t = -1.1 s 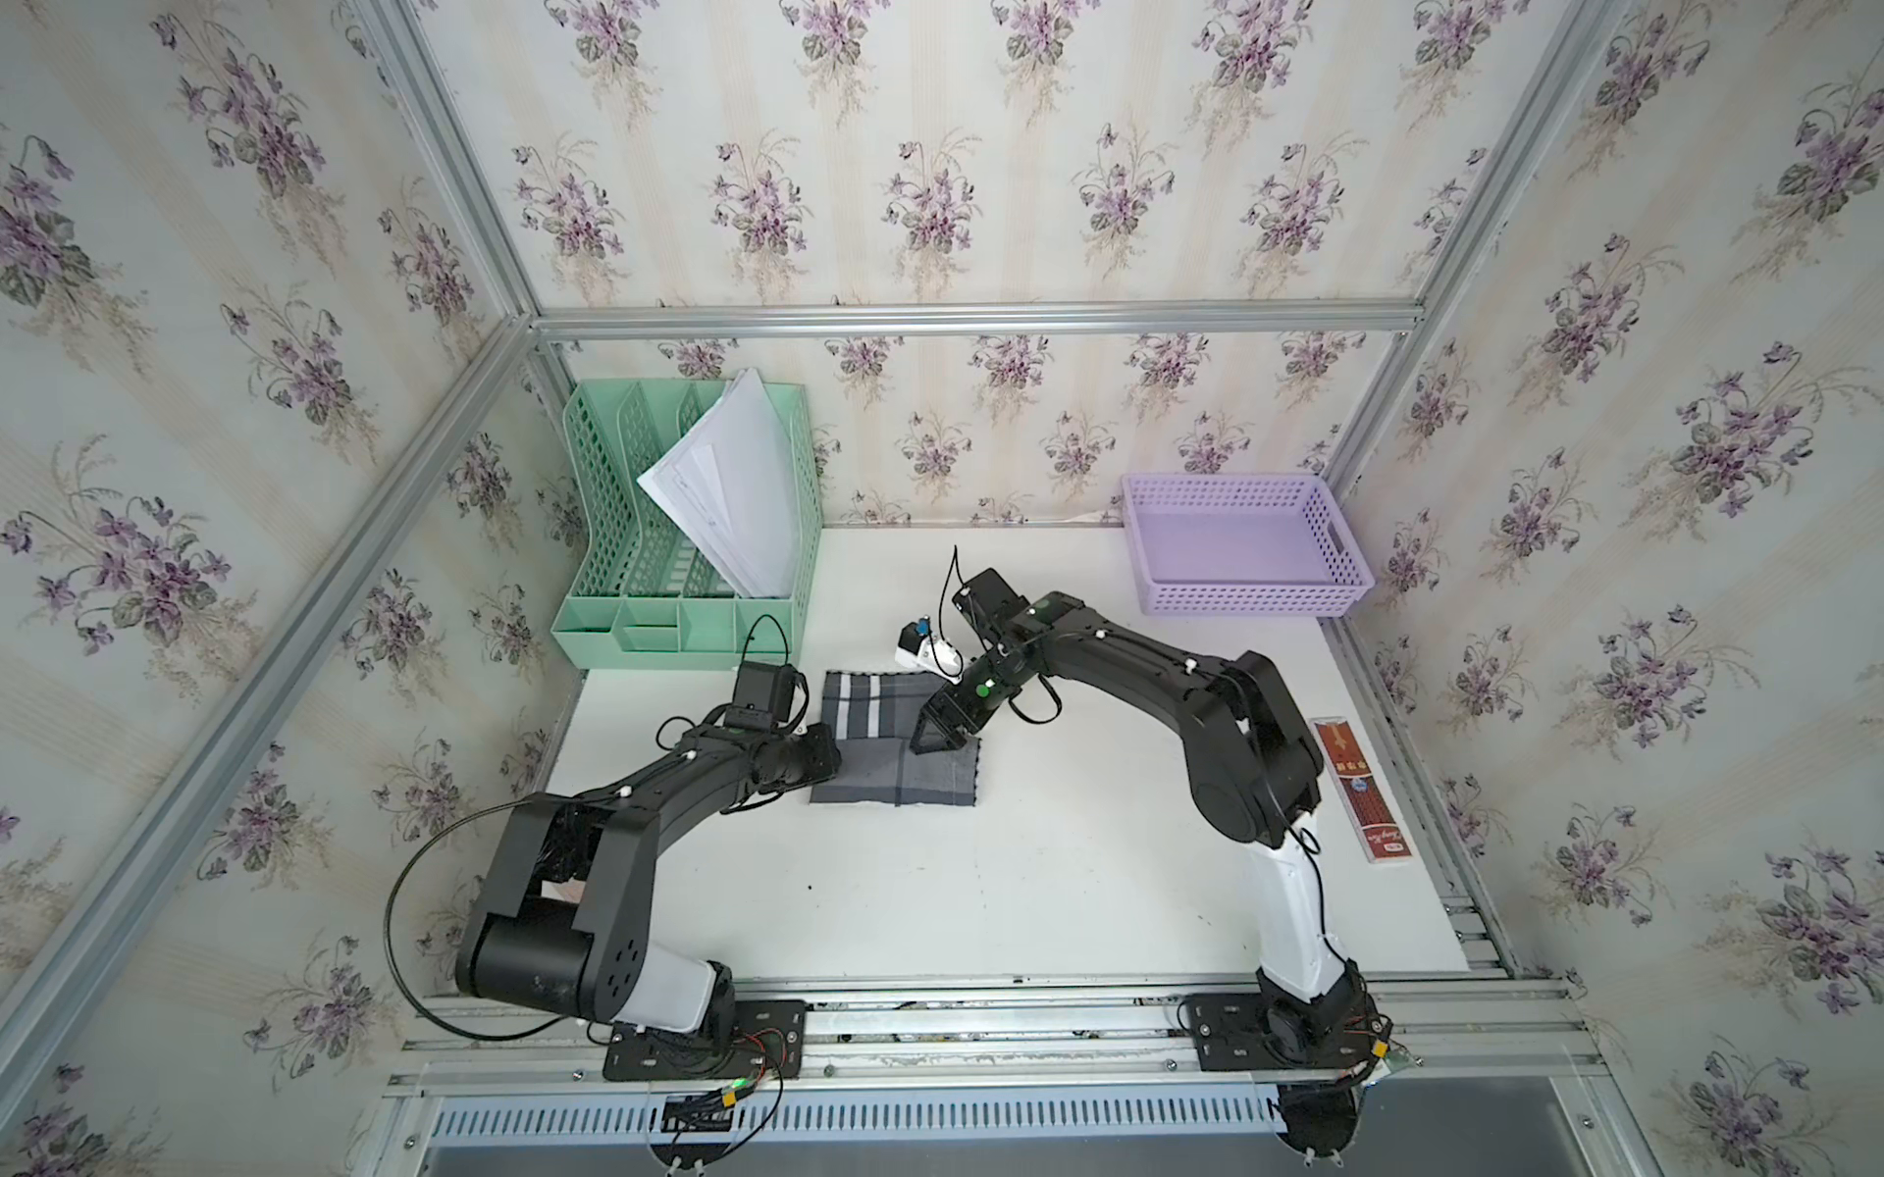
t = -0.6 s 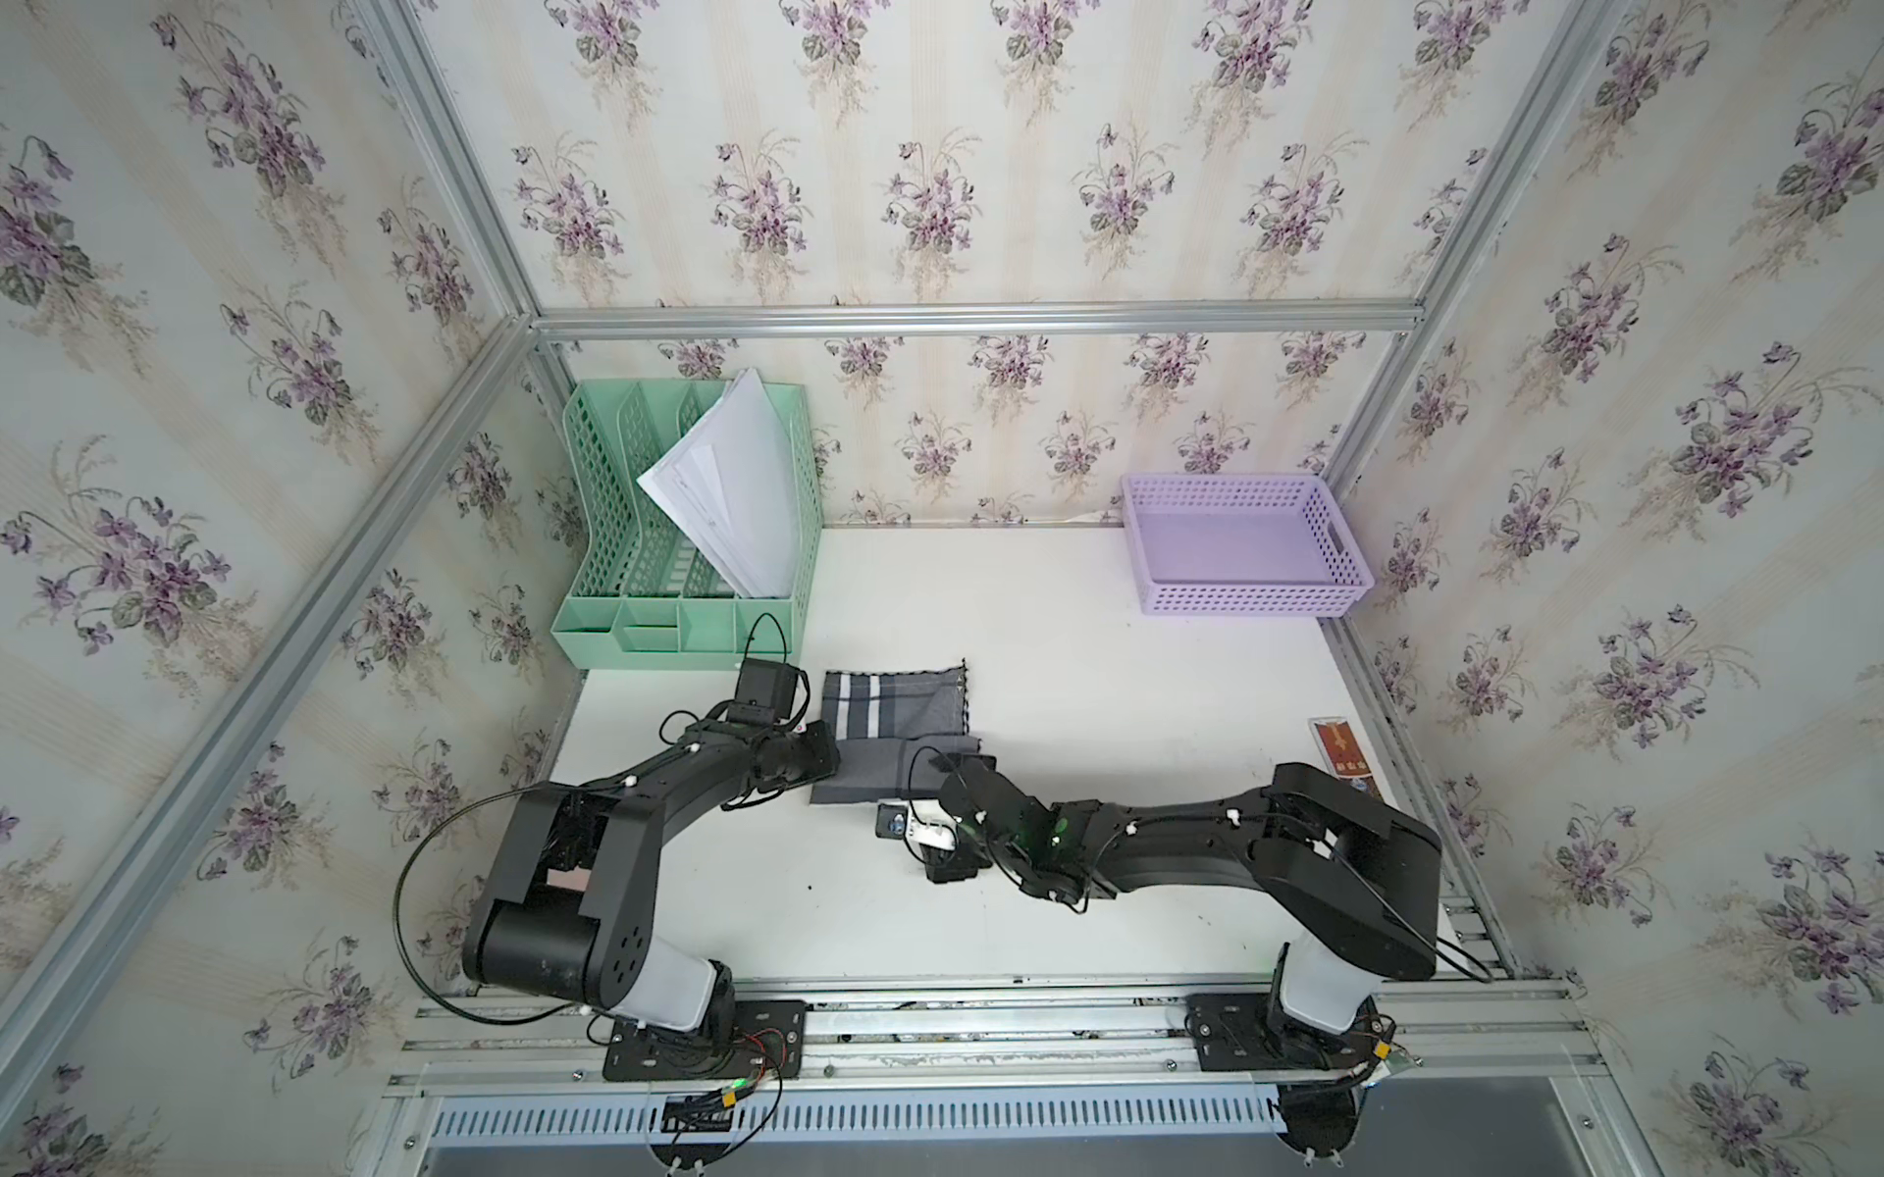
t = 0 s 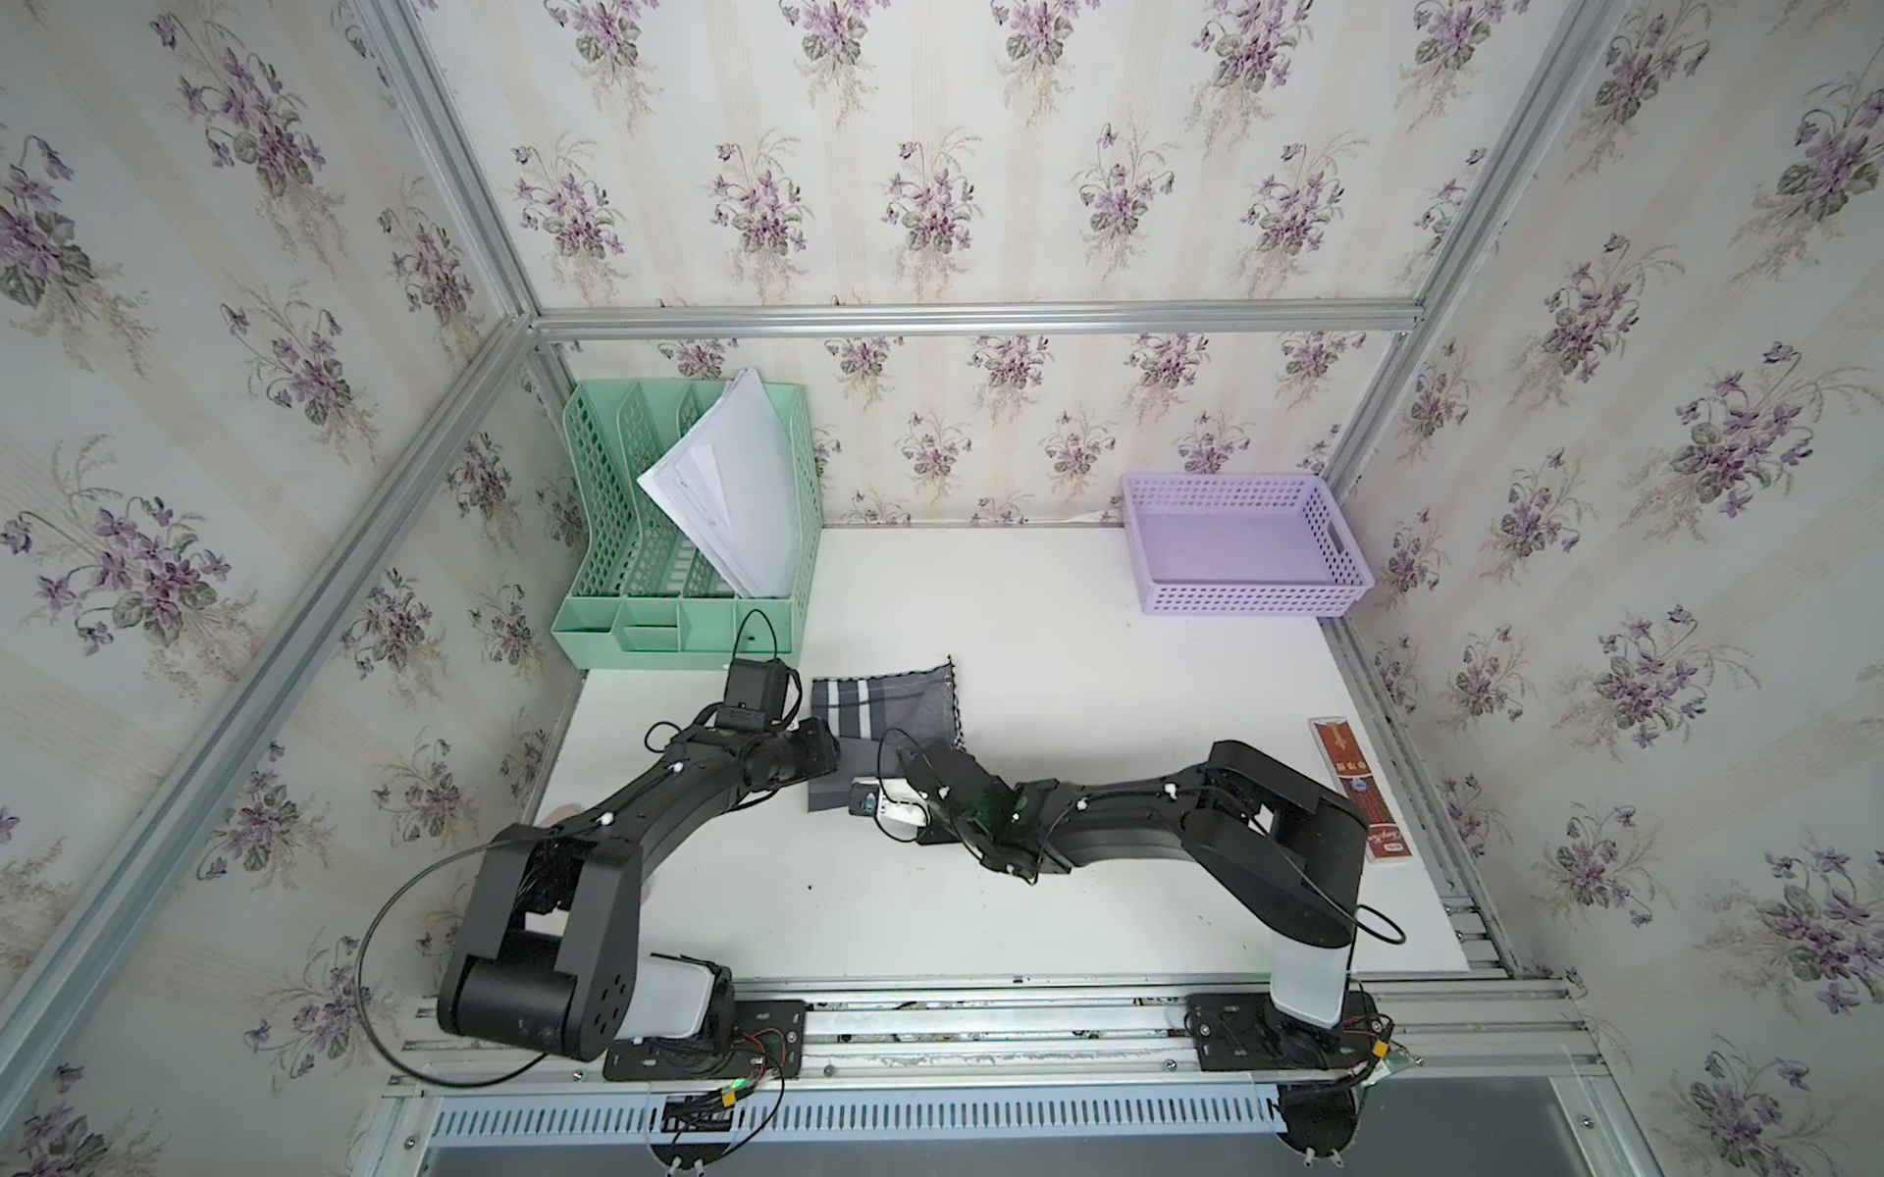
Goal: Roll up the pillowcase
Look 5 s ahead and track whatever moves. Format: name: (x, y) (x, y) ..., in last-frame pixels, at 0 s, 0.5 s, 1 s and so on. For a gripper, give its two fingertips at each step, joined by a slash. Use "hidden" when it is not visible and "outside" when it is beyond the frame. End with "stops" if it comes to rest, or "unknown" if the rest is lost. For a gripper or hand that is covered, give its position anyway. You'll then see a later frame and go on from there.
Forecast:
robot's right gripper: (909, 775)/(909, 774) (917, 786)/(918, 782) (914, 791)/(916, 788) (922, 808)/(950, 737) (920, 820)/(936, 754) (904, 812)/(913, 753) (898, 795)/(898, 792) (893, 791)/(893, 787) (903, 771)/(904, 769) (907, 767)/(909, 766) (902, 738)/(930, 713)

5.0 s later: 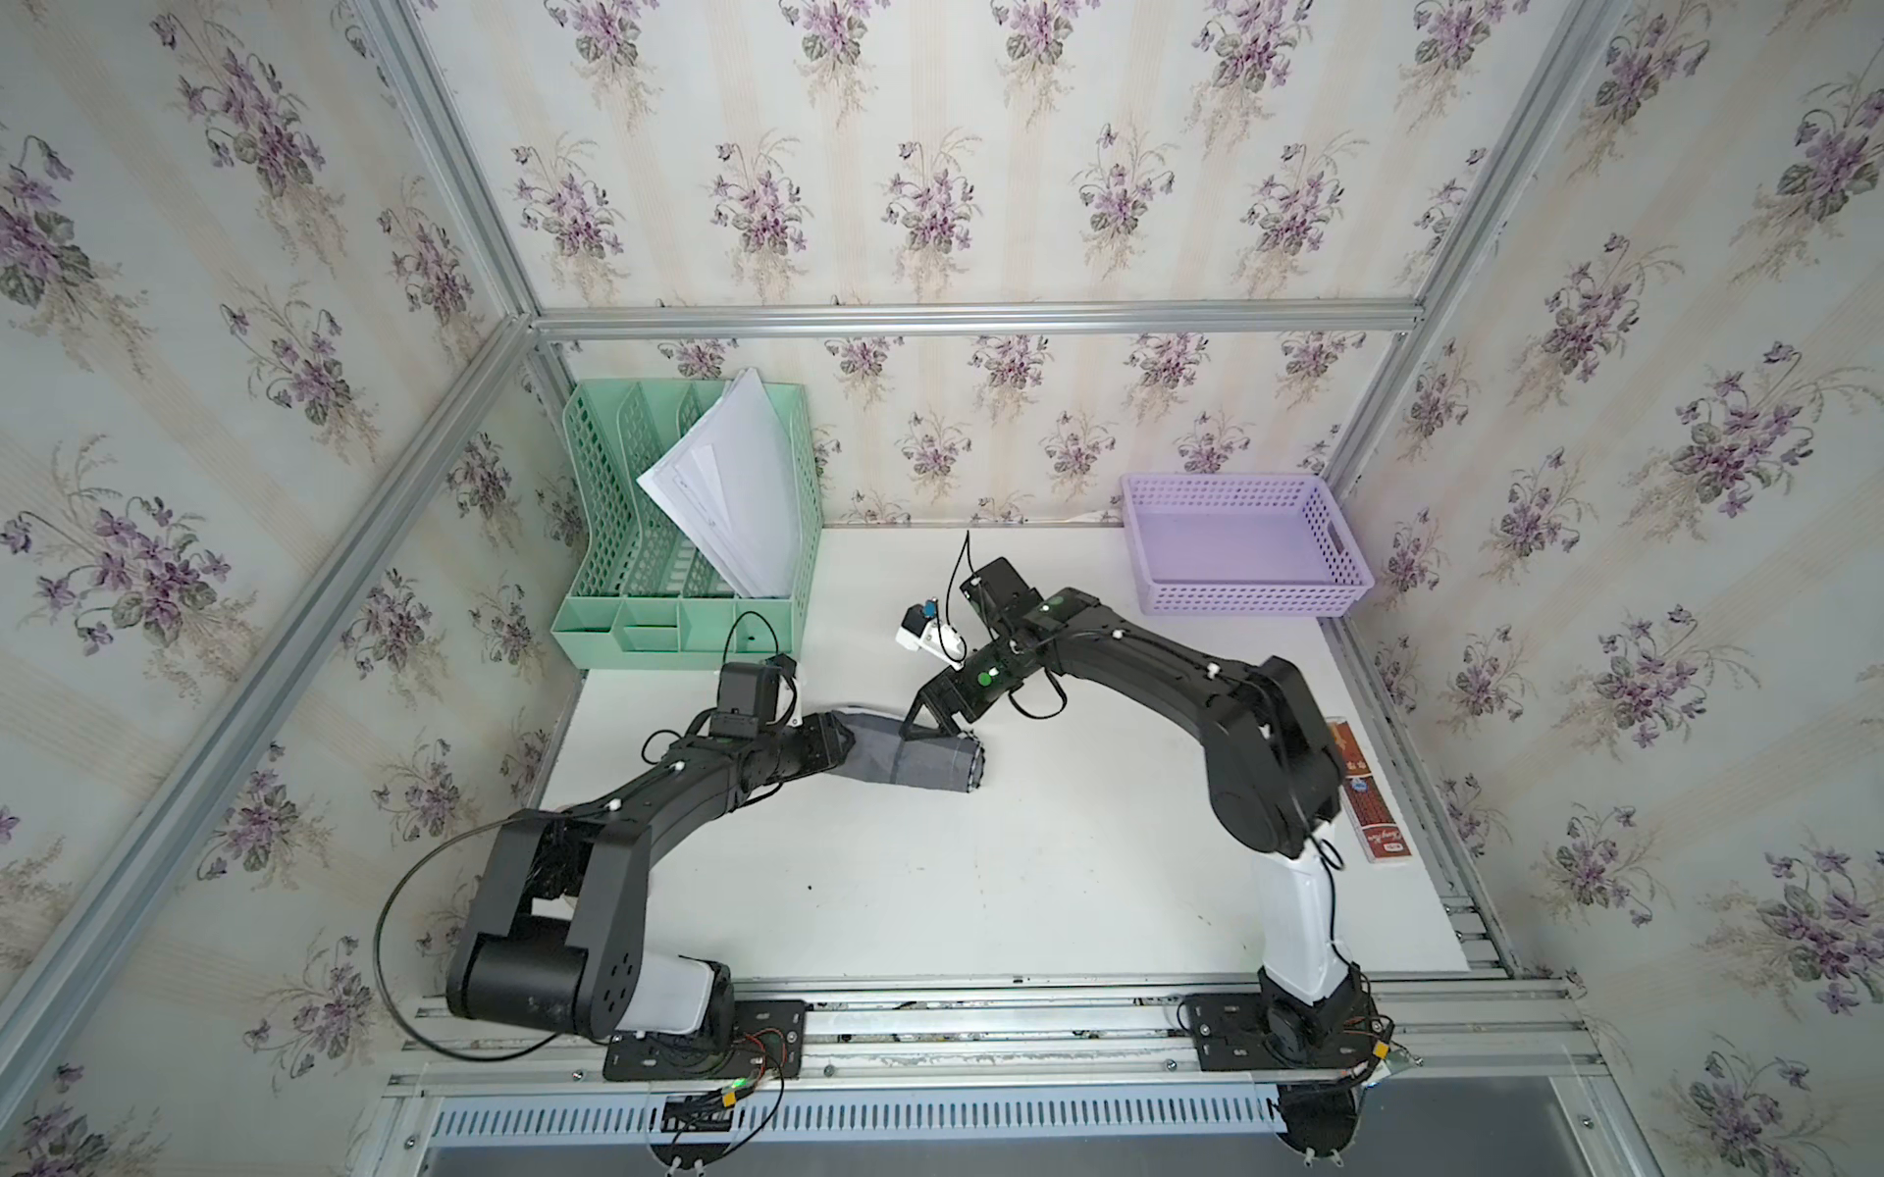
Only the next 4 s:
grey striped pillowcase: (901, 750) (898, 748) (886, 739) (986, 586) (1207, 465) (1207, 516) (1211, 536) stops
robot's left gripper: (822, 749)/(852, 740) (820, 758)/(851, 748) (783, 738)/(829, 724) (742, 731)/(807, 706) (746, 765)/(811, 743) (750, 764)/(814, 742) (737, 723)/(804, 704) (693, 720)/(768, 712) (702, 699)/(775, 698)
robot's right gripper: (902, 738)/(930, 713) (891, 807)/(905, 735) (883, 742)/(884, 737) (1021, 591)/(1023, 586) (1220, 445)/(1223, 441) (1231, 527)/(1251, 506) (1214, 483)/(1276, 448) (1201, 642)/(1276, 646) (1206, 707)/(1280, 717)

